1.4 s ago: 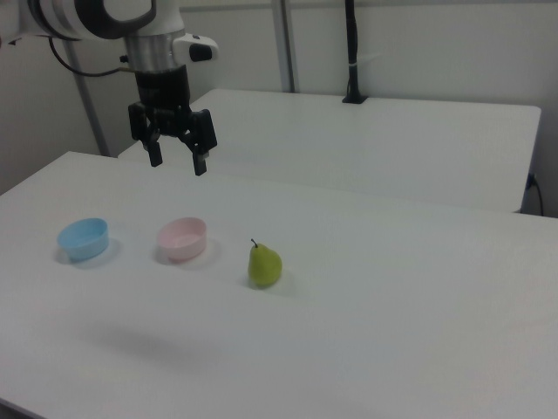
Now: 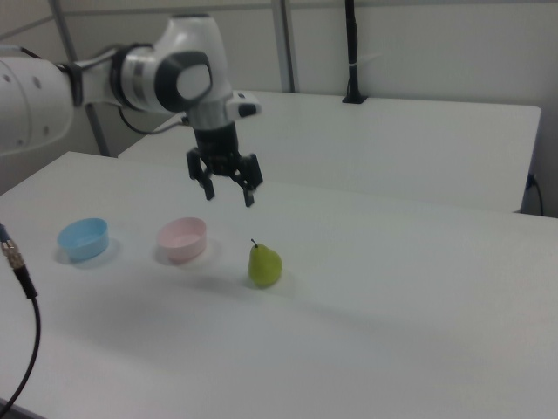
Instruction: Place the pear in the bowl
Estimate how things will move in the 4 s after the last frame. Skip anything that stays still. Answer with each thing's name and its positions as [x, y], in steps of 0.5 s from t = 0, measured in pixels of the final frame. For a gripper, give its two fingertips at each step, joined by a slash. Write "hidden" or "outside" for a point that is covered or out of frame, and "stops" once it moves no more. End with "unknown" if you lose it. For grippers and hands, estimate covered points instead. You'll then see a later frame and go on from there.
green pear: [264, 265] [264, 265] [250, 254] [227, 236] [204, 218] [193, 219] [188, 231] stops
gripper: [249, 204]/[213, 199] [277, 237]/[242, 232] [283, 264]/[250, 262] [278, 257]/[255, 256] [235, 218]/[213, 215] [180, 222]/[160, 220] [191, 226]/[167, 224] [193, 187]/[163, 181] [214, 173]/[180, 164]

